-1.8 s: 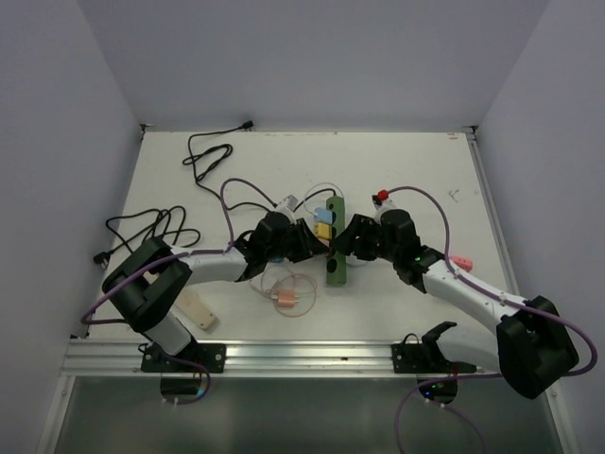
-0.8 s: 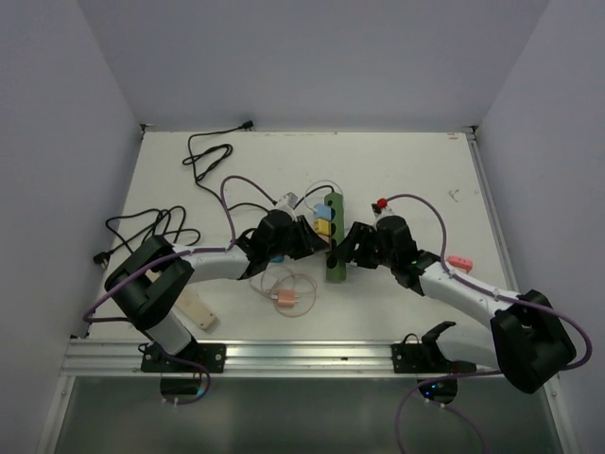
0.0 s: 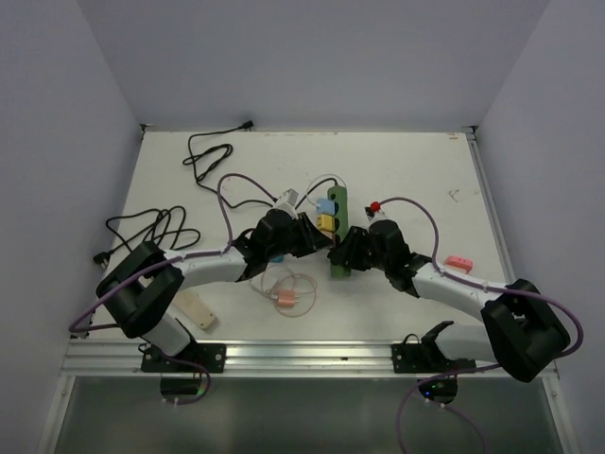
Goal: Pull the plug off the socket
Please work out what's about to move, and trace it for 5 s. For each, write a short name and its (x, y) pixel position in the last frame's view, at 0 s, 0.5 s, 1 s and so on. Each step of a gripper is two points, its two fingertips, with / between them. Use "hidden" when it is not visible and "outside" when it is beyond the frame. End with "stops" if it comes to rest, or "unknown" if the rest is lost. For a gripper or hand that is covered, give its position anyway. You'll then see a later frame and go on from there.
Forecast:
green power strip: (339, 232) (344, 232) (348, 232) (350, 233) (340, 234) (334, 234) (332, 234) stops
light blue charger with cable: (325, 206) (328, 209) (331, 211) (332, 214) (320, 216) (314, 218) (312, 217) stops
brownish pink plug: (326, 238) hidden hidden hidden hidden (238, 254) hidden hidden hidden hidden hidden
robot's left gripper: (326, 242)/(331, 241) (318, 237)/(323, 235) (298, 223)/(303, 220) (268, 256)/(274, 253) (263, 264)/(283, 256) (277, 242)/(298, 231) (307, 238)/(326, 228) (315, 231)/(322, 226) stops
robot's right gripper: (330, 254)/(338, 256) (328, 248)/(335, 249) (360, 250)/(369, 252) (348, 250)/(357, 250) (340, 252)/(348, 252) (337, 253)/(344, 253) (333, 253)/(341, 252) (331, 253)/(339, 252) (323, 248)/(339, 246) (316, 246)/(332, 246) (317, 246)/(325, 246)

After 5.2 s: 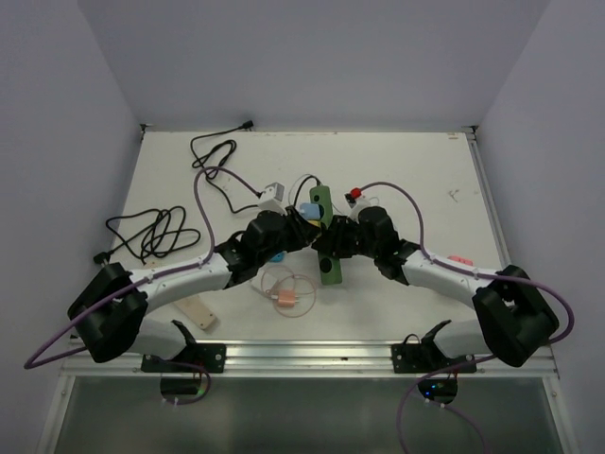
green power strip: (326, 236) (322, 233) (355, 240) (352, 235) (349, 237) (343, 241) (331, 247) (330, 247) (328, 251) (328, 251) (337, 248)
yellow plug: (313, 226) (302, 226) (293, 216) (281, 250) (301, 251) (311, 251) stops
light blue charger with cable: (310, 211) (304, 210) (342, 216) (337, 212) (332, 214) (325, 219) (313, 225) (312, 227) (312, 230) (313, 230) (304, 227)
robot's left gripper: (311, 230)/(318, 228) (300, 231)/(308, 229) (290, 218)/(297, 215) (271, 253)/(278, 251) (274, 256)/(291, 251) (278, 238)/(300, 232) (302, 227)/(322, 222) (310, 225)/(317, 222) (312, 228)/(319, 226) (312, 228)/(319, 227) (306, 228)/(313, 227)
robot's right gripper: (316, 244)/(323, 244) (309, 243)/(316, 243) (348, 249)/(356, 251) (339, 244)/(348, 244) (337, 246)/(345, 246) (332, 250)/(340, 249) (320, 258)/(328, 256) (319, 257)/(326, 255) (312, 246)/(326, 243) (314, 244)/(322, 242) (312, 242)/(320, 241)

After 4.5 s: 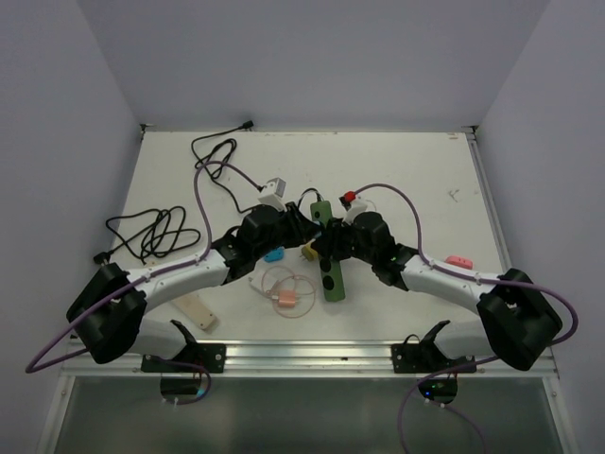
green power strip: (328, 251) (337, 247) (346, 244) (363, 247) stops
light blue charger with cable: (313, 230) (303, 227) (293, 224) (287, 222) (286, 231) (284, 241) (285, 253) (286, 265) (286, 271) stops
robot's left gripper: (311, 228)/(319, 227) (305, 228)/(313, 227) (297, 229)/(305, 228) (283, 211)/(291, 209) (282, 231)/(290, 230) (279, 245)/(288, 245) (268, 266)/(281, 266) (261, 260)/(289, 261) (283, 222)/(311, 222) (308, 225)/(331, 226) (328, 214)/(341, 214)
robot's right gripper: (314, 244)/(322, 242) (312, 243)/(320, 241) (306, 242)/(314, 240) (356, 244)/(365, 245) (348, 241)/(357, 241) (351, 239)/(360, 238) (350, 240)/(359, 239) stops

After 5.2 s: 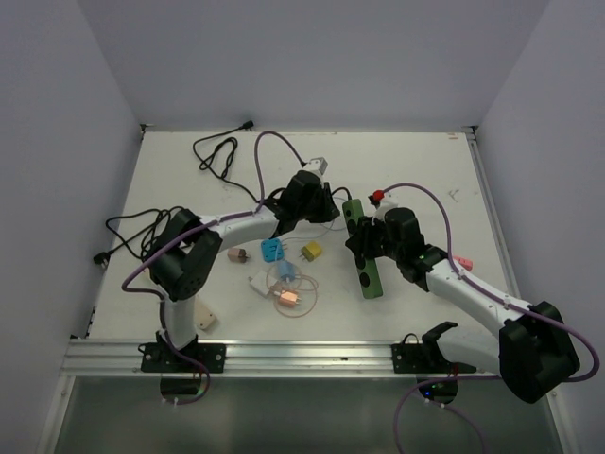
green power strip: (363, 249) (363, 249) (363, 245) (329, 195) (286, 177) (254, 188) (250, 196) stops
peach cube socket: hidden hidden hidden hidden hidden (455, 276) (455, 276) (455, 276) (455, 276) (453, 275) (438, 270)
bright pink plug: (459, 264) (459, 264) (459, 264) hidden hidden (459, 264) (459, 264) (459, 264) hidden hidden (419, 268)
robot's left gripper: (333, 212)/(338, 212) (326, 183)/(326, 183) (301, 203)/(301, 203) (288, 256)/(289, 256) (278, 266)/(290, 270) (264, 252)/(292, 258) (246, 212)/(279, 214) (222, 201)/(255, 198) (211, 209)/(245, 208) (203, 208)/(237, 206) (203, 209)/(238, 207)
robot's right gripper: (347, 242)/(356, 241) (348, 242)/(357, 241) (349, 239)/(359, 238) (323, 191)/(332, 189) (262, 171)/(269, 167) (241, 171)/(254, 165) (263, 157)/(287, 149) (365, 175)/(399, 177) (445, 228)/(476, 248) (448, 248)/(473, 272) (416, 240)/(441, 255)

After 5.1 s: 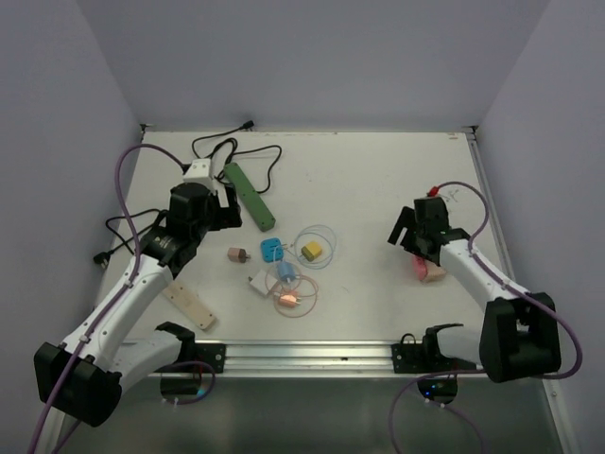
peach cube socket: (432, 269) (399, 245) (400, 243) (403, 243) (397, 242) (370, 240) (366, 239) (364, 239) (370, 242) (368, 243) (361, 244)
bright pink plug: (419, 268) (409, 253) (411, 252) (414, 254) (412, 251) (389, 242) (386, 241) (385, 242) (389, 249) (387, 252) (378, 258)
white plug adapter: hidden (389, 239) (390, 236) (392, 236) (386, 236) (353, 240) (349, 239) (347, 238) (352, 237) (350, 237) (345, 233)
robot's left gripper: (204, 209)/(238, 208) (204, 210)/(238, 208) (206, 211)/(240, 210) (219, 213)/(252, 215) (260, 218)/(290, 225) (309, 220)/(337, 226) (328, 233)/(351, 234) (336, 236)/(345, 236) (342, 235)/(345, 235) (341, 236)/(344, 236) (336, 227)/(339, 227)
robot's right gripper: (393, 239)/(419, 250) (350, 221)/(377, 224) (405, 217)/(432, 228) (415, 248)/(428, 258) (413, 249)/(417, 251) (392, 241)/(395, 243) (386, 239)/(390, 241) (388, 241)/(392, 243) (395, 250)/(405, 257) (395, 249)/(410, 258) (366, 234)/(389, 234)

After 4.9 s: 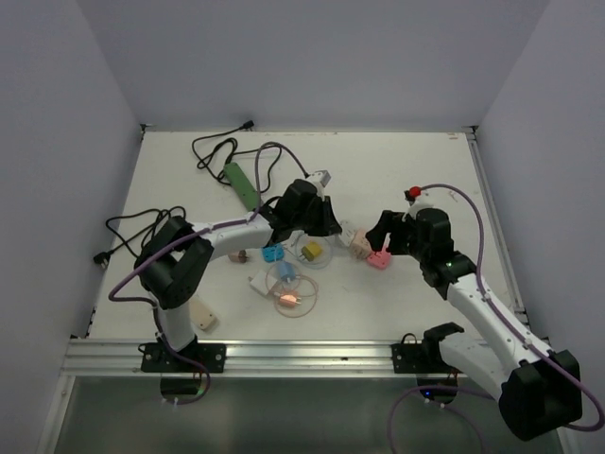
peach cube socket: (361, 244) (356, 245) (355, 246) (354, 244) (351, 244) (346, 249) (344, 250) (343, 246) (339, 238) (343, 252) (344, 251)
bright pink plug: (379, 258) (367, 260) (365, 262) (364, 260) (358, 260) (354, 266) (352, 265) (351, 261) (345, 252) (352, 270) (353, 268)
white plug adapter: (345, 234) (344, 229) (342, 230) (342, 228) (339, 226) (337, 232) (334, 235) (334, 232) (329, 221) (301, 179) (292, 219)
robot's left gripper: (337, 229)/(340, 229) (334, 222)/(338, 223) (333, 224)/(336, 225) (335, 221)/(338, 222) (331, 218)/(334, 219) (319, 200)/(337, 206) (325, 217)/(341, 221) (336, 226)/(340, 227) (329, 211)/(333, 212) (299, 173)/(303, 173) (292, 214)/(296, 214)
robot's right gripper: (368, 234)/(390, 234) (351, 243)/(377, 236) (349, 246)/(374, 236) (346, 243)/(367, 234) (345, 242)/(363, 233) (341, 250)/(358, 239) (339, 249)/(355, 237) (339, 250)/(356, 238) (334, 239)/(351, 226) (338, 254)/(354, 241) (340, 251)/(356, 239)

